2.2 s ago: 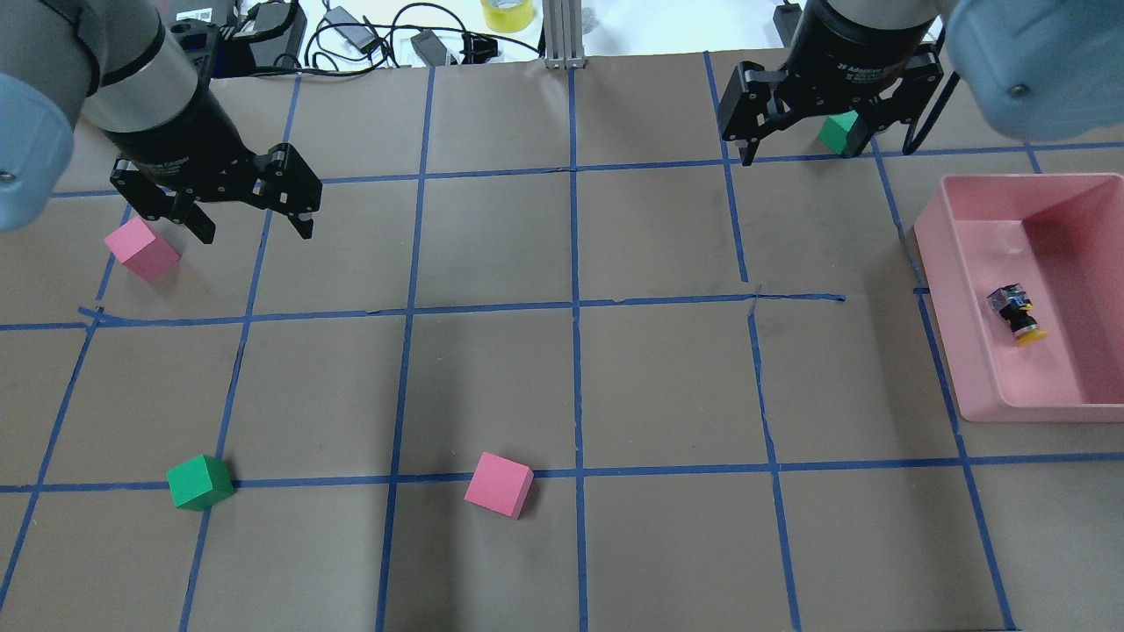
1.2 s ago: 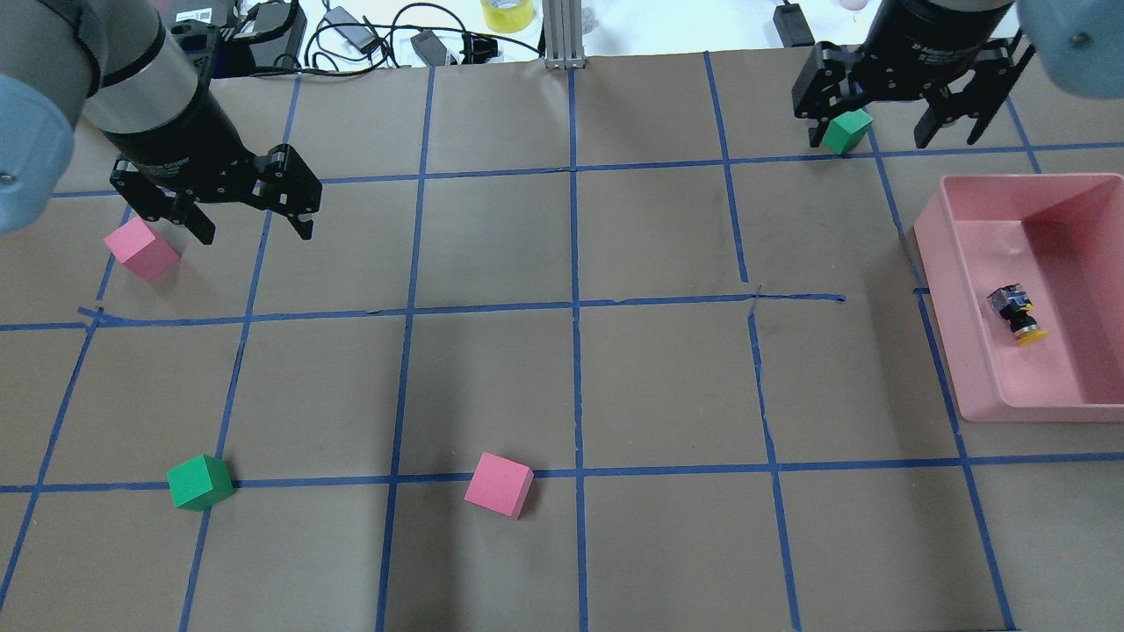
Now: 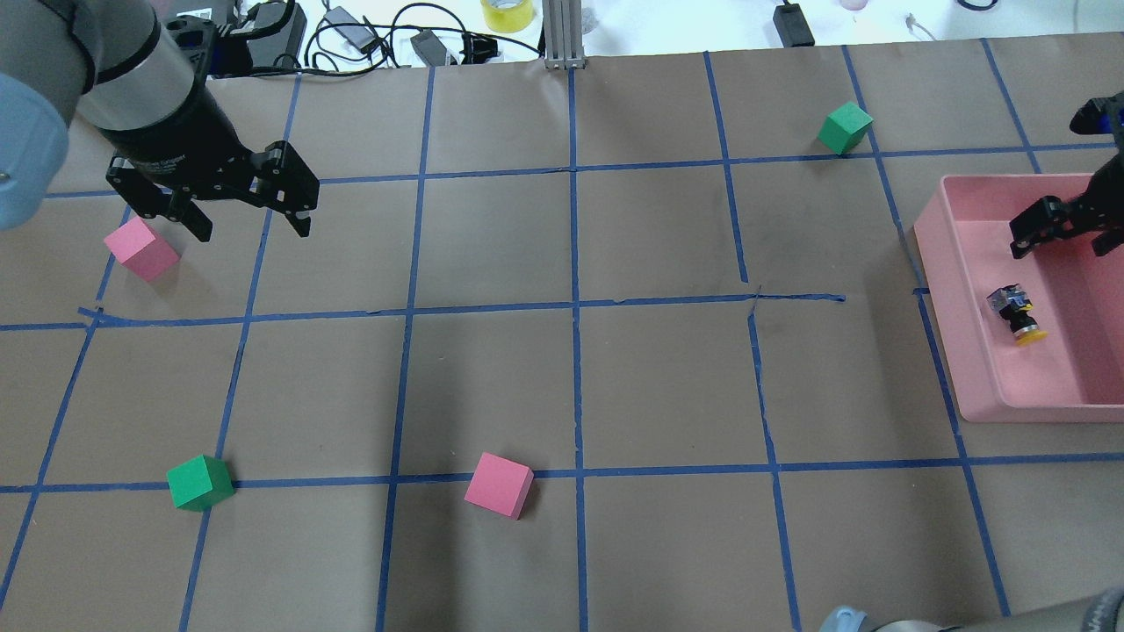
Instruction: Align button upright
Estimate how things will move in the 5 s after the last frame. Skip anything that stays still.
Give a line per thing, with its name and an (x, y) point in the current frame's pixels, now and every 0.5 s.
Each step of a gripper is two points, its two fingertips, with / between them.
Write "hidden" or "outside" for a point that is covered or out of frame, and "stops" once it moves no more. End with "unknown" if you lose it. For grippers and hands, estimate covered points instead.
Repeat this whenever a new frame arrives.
yellow-capped push button: (1017, 314) (1017, 314) (1017, 314) (1017, 314) (1017, 314) (1017, 314) (1017, 314) (1017, 314) (1016, 314) (1016, 312) (1029, 253)
robot's right gripper: (1017, 247)/(1093, 245) (1011, 275)/(1082, 275) (1011, 279)/(1081, 279) (1004, 284)/(1071, 279) (999, 290)/(1063, 283) (997, 296)/(1060, 288) (995, 299)/(1056, 290) (986, 307)/(1044, 299) (987, 315)/(1031, 308) (1000, 309)/(1021, 305) (1032, 234)/(1055, 229)

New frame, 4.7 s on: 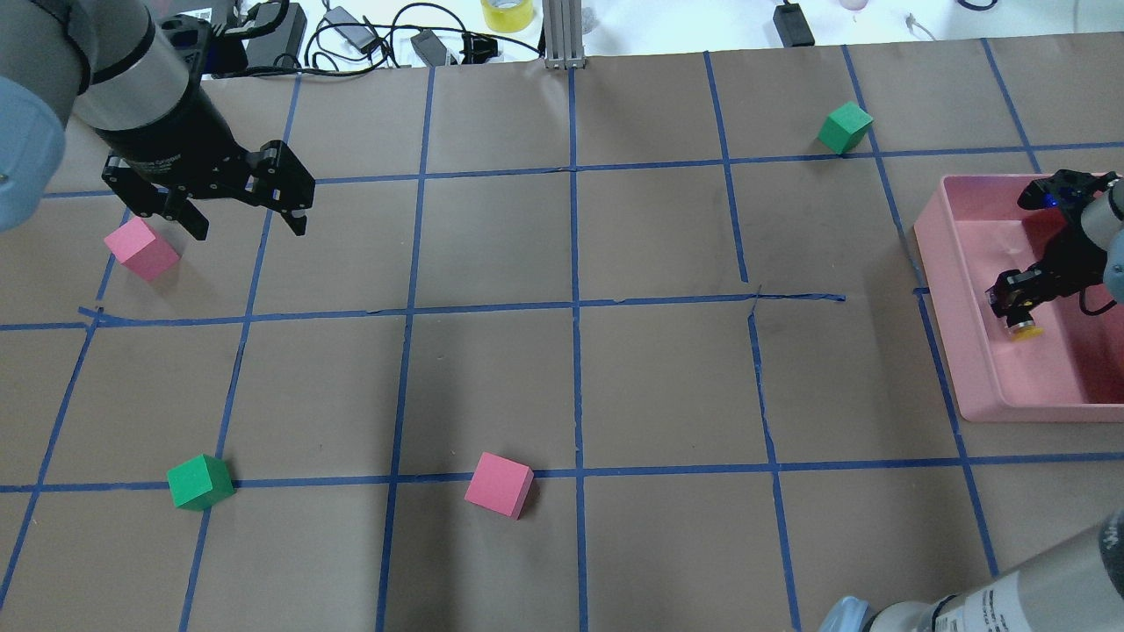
yellow-capped push button: (1017, 311) (1035, 223) (963, 168) (795, 179) (639, 227) (604, 274) (574, 313) (567, 331) stops
robot's right gripper: (1010, 293)/(1031, 289) (1026, 197)/(1050, 191) (889, 157)/(914, 154) (691, 187)/(716, 188) (583, 255)/(607, 254) (568, 298)/(590, 297) (556, 314)/(578, 312) (555, 326)/(576, 324) (556, 331)/(577, 329) (541, 325)/(590, 320) (556, 260)/(626, 251)

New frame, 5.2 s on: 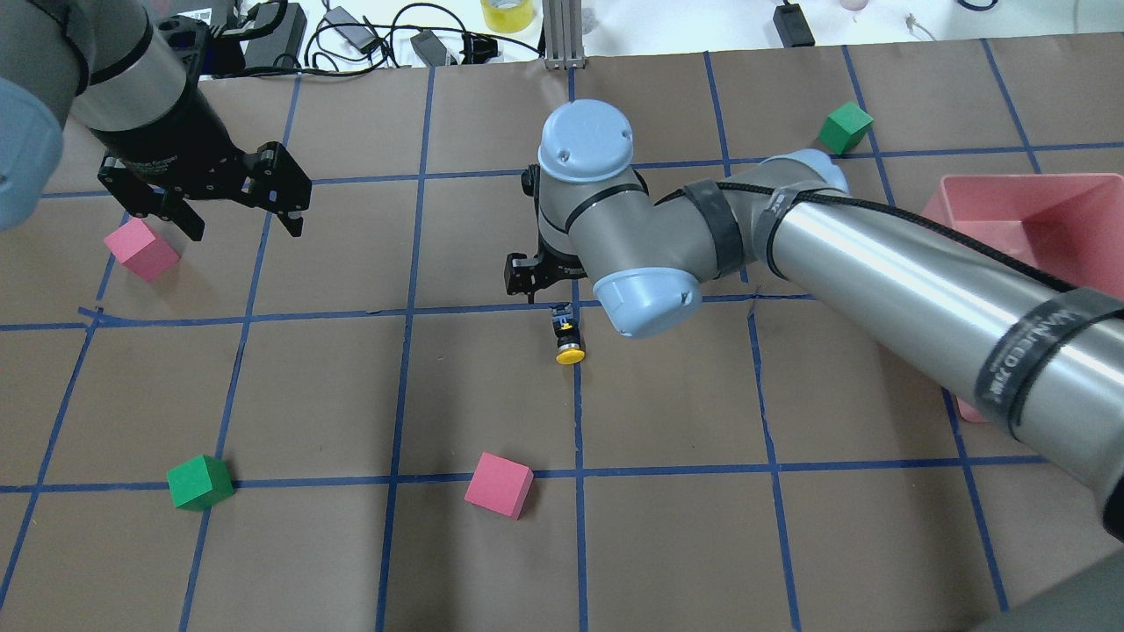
robot's left gripper: (204, 232)/(295, 228) (209, 235)/(299, 231) (223, 237)/(311, 234) (348, 269)/(423, 265) (448, 302)/(517, 292) (493, 316)/(558, 303) (521, 342)/(580, 326) (527, 352)/(581, 337) (532, 356)/(583, 342) (549, 357)/(579, 348) (569, 354)/(594, 343)
robot's right gripper: (613, 220)/(688, 209) (742, 157)/(830, 147) (768, 143)/(860, 131) stops

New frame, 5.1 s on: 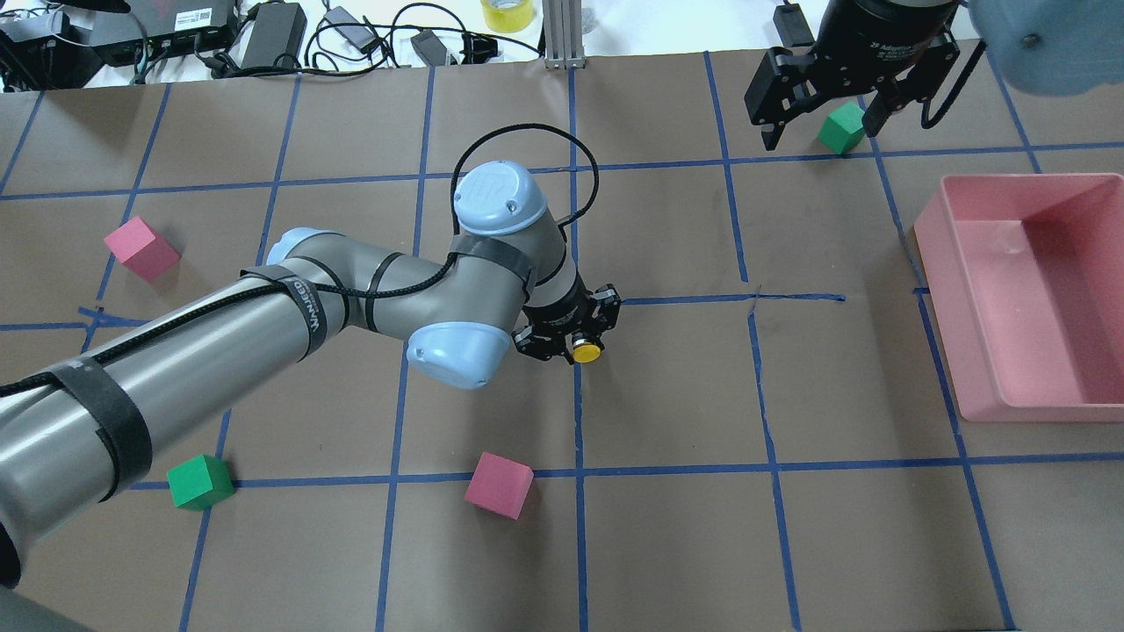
robot's left gripper: (571, 357)/(595, 344) (589, 369)/(610, 350) (597, 336)/(610, 311) (585, 332)/(594, 305) (589, 339)/(597, 312) (587, 339)/(592, 313) (587, 342)/(592, 317) (582, 348)/(588, 313) (555, 326)/(564, 272) (492, 267)/(506, 207) (318, 206)/(373, 156)

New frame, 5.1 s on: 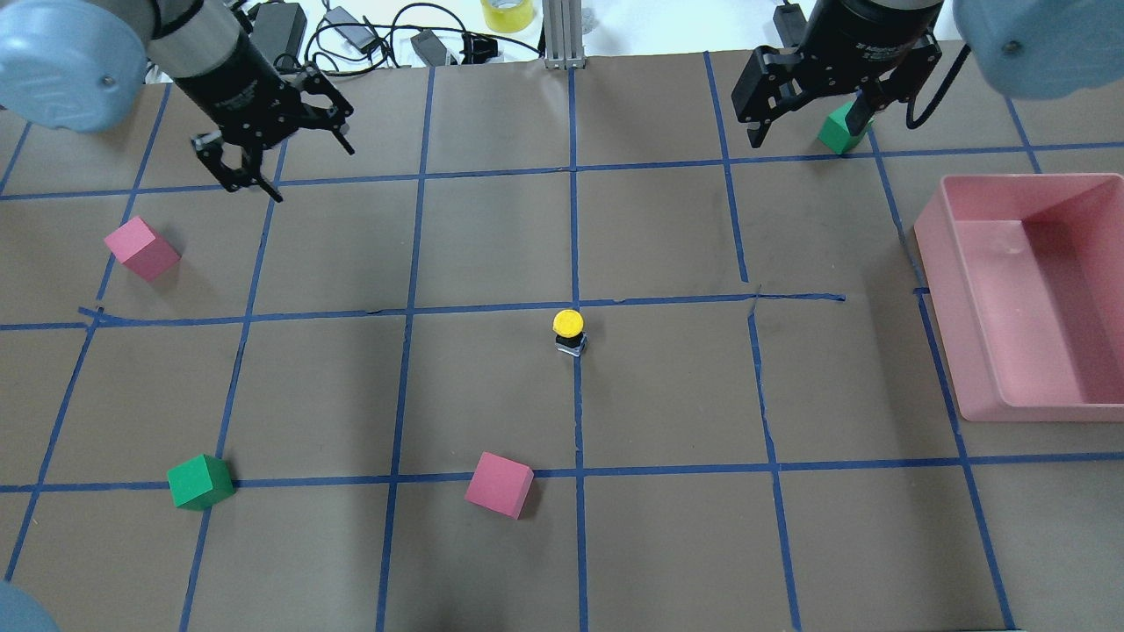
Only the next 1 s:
robot's left gripper: (283, 194)/(347, 150) (191, 146)/(277, 131) (208, 153)/(295, 147)

